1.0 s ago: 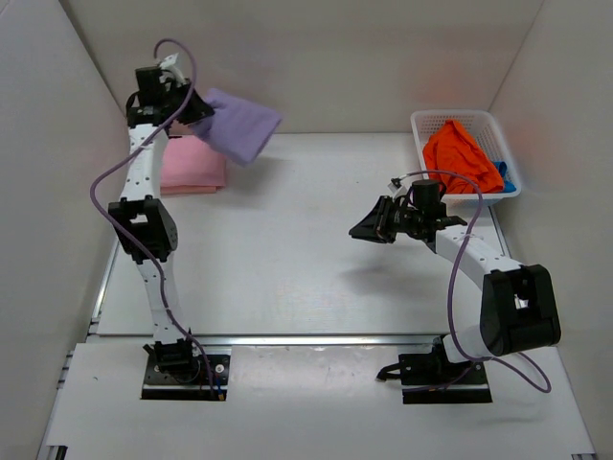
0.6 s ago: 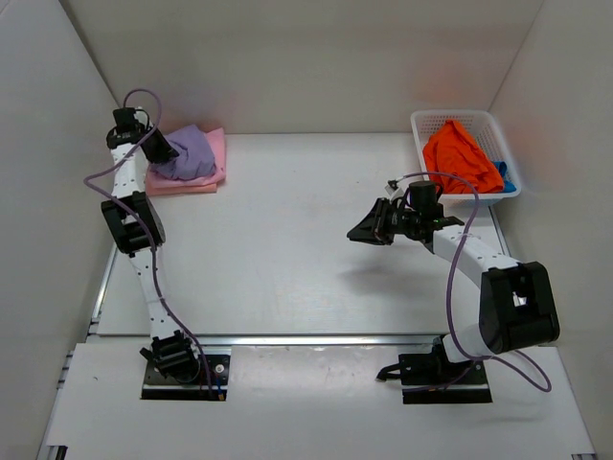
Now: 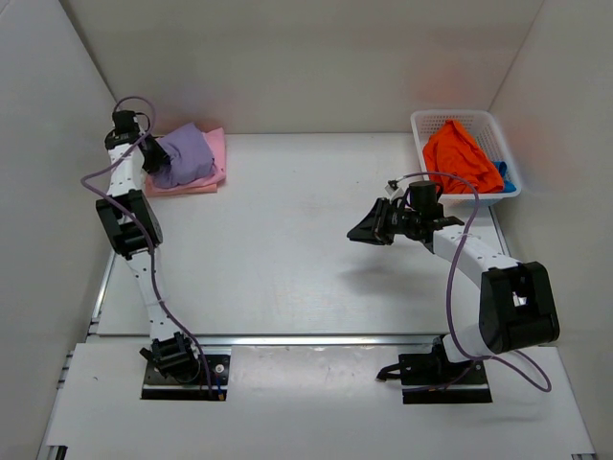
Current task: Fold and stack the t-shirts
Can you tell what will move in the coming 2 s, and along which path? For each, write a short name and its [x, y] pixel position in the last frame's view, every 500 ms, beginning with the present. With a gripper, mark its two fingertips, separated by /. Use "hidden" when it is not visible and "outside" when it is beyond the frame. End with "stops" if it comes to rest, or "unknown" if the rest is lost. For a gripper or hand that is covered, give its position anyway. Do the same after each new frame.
robot's left gripper: [159, 168]/[168, 161] [147, 142]/[157, 134] [199, 168]/[227, 157] [218, 226]/[247, 218] [216, 231]/[245, 224]
robot's right gripper: [348, 235]/[349, 236] [348, 235]/[349, 236] [356, 242]/[357, 243] [371, 253]/[372, 254] [370, 262]/[371, 263]

